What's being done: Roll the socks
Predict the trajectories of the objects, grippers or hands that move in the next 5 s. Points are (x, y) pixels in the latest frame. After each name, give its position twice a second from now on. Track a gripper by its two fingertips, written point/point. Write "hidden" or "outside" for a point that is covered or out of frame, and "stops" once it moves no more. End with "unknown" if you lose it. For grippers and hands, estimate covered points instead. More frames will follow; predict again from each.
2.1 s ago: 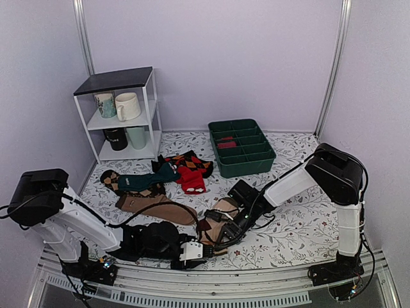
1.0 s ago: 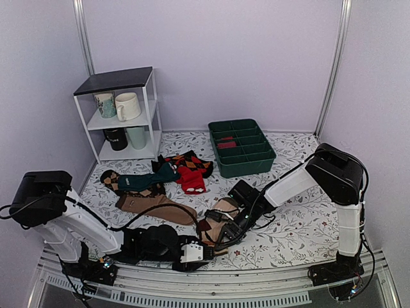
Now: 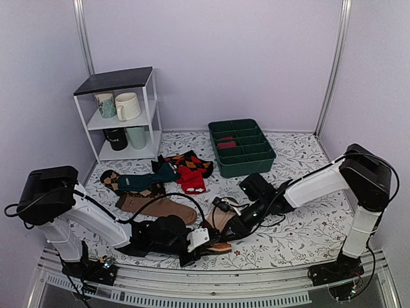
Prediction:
robot's left gripper: (212, 251)/(212, 252) (213, 250)/(214, 251) (213, 250)/(213, 251) (212, 251)/(213, 251) (208, 251)/(208, 252) (194, 245)/(196, 253) (183, 244)/(186, 257) (193, 241)/(195, 260) (202, 244)/(204, 262) (202, 242)/(205, 258) (206, 251)/(206, 252)
robot's right gripper: (219, 240)/(222, 237) (237, 248)/(237, 235) (230, 255)/(229, 240) (224, 256)/(223, 244) (216, 248)/(216, 246) (209, 251)/(209, 249) (212, 247)/(212, 247) (216, 248)/(217, 247) stops

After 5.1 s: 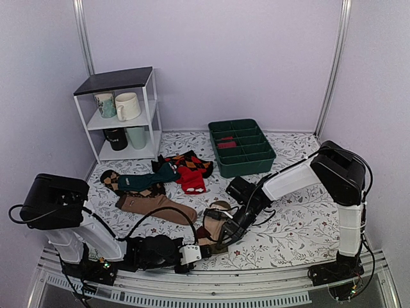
robot's left gripper: (206, 251)/(206, 252) (206, 252)/(206, 253) (210, 253)/(211, 254) (210, 253)/(210, 254) (204, 248)/(206, 255) (194, 245)/(195, 258) (197, 226)/(203, 257) (204, 230)/(208, 259) (204, 236)/(207, 259) (205, 239)/(207, 258) (206, 237)/(208, 255)
robot's right gripper: (218, 249)/(220, 248) (221, 234)/(222, 227) (229, 255)/(226, 240) (227, 255)/(225, 241) (221, 249)/(220, 245) stops

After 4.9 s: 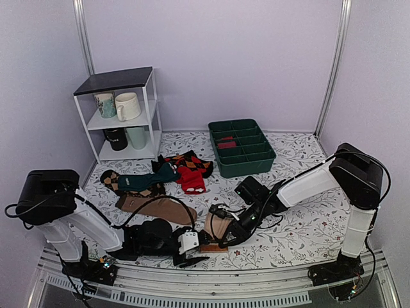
robot's left gripper: (205, 237)/(208, 257) (208, 245)/(208, 247) (213, 244)/(213, 246) (214, 246)/(214, 247) (214, 246)/(215, 247) (214, 246)/(214, 247) (208, 241)/(212, 251) (196, 235)/(199, 253) (204, 228)/(207, 248) (206, 237)/(207, 248) (210, 240)/(210, 242)
robot's right gripper: (221, 246)/(222, 245) (221, 247)/(222, 246) (224, 242)/(227, 237) (234, 248)/(234, 232) (228, 254)/(227, 238) (226, 251)/(225, 238) (220, 246)/(221, 241) (217, 244)/(218, 241) (217, 246)/(217, 244) (216, 247)/(217, 244) (217, 245)/(219, 241)

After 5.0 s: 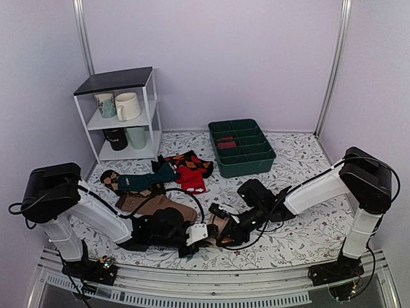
beige sock with olive toe and maroon heel: (220, 227) (229, 226) (233, 226) (233, 226) (233, 226) (232, 227) (229, 227) (229, 228) stops
robot's left gripper: (210, 240)/(210, 242) (219, 240)/(219, 242) (221, 241)/(222, 242) (221, 241)/(221, 242) (221, 241)/(221, 242) (218, 235)/(219, 245) (208, 228)/(209, 244) (217, 225)/(217, 246) (218, 230)/(218, 243) (222, 235)/(222, 239) (218, 242)/(218, 245)
robot's right gripper: (217, 245)/(219, 240) (233, 243)/(235, 229) (229, 250)/(230, 235) (230, 243)/(234, 229) (231, 247)/(234, 235) (230, 241)/(231, 237) (228, 241)/(230, 239) (227, 242)/(228, 240) (227, 242)/(229, 240) (228, 241)/(231, 237) (242, 217)/(252, 212)

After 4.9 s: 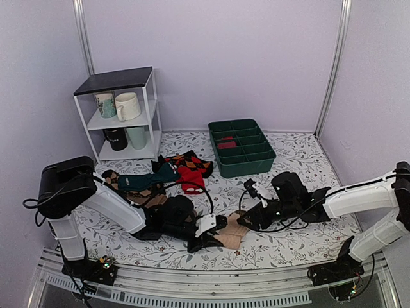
beige sock with olive toe and maroon heel: (231, 230) (231, 231) (225, 227) (223, 223) (225, 223) (226, 223) (226, 223) stops
robot's left gripper: (219, 241)/(220, 244) (218, 242)/(218, 245) (216, 240)/(217, 243) (217, 236)/(217, 239) (217, 235)/(218, 237) (217, 235)/(218, 238) (219, 236)/(220, 238) (219, 236)/(220, 238) (215, 230)/(218, 239) (207, 225)/(208, 247) (219, 221)/(218, 248)
robot's right gripper: (238, 221)/(247, 214) (243, 222)/(253, 218) (237, 217)/(237, 217) (225, 208)/(225, 208) (229, 203)/(236, 198) (244, 227)/(247, 217) (232, 233)/(235, 221) (230, 240)/(233, 229) (228, 236)/(230, 234) (231, 236)/(232, 235) (232, 237)/(233, 236)

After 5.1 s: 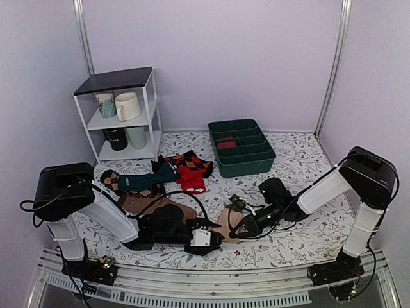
beige sock with olive toe and maroon heel: (228, 225) (228, 225) (231, 224) (235, 223) (236, 223) (236, 223) (236, 222) (233, 222) (225, 222) stops
robot's left gripper: (220, 227)/(219, 247) (221, 227)/(221, 243) (222, 234)/(222, 235) (228, 232)/(228, 234) (228, 232)/(229, 234) (229, 232)/(229, 234) (229, 232)/(229, 234) (223, 227)/(224, 234) (205, 226)/(206, 239) (204, 207)/(211, 238) (214, 223)/(215, 244)
robot's right gripper: (232, 237)/(233, 236) (232, 237)/(233, 236) (232, 237)/(234, 236) (248, 229)/(252, 218) (243, 248)/(248, 230) (238, 244)/(243, 226) (237, 238)/(241, 228) (234, 234)/(236, 231) (230, 231)/(231, 228) stops

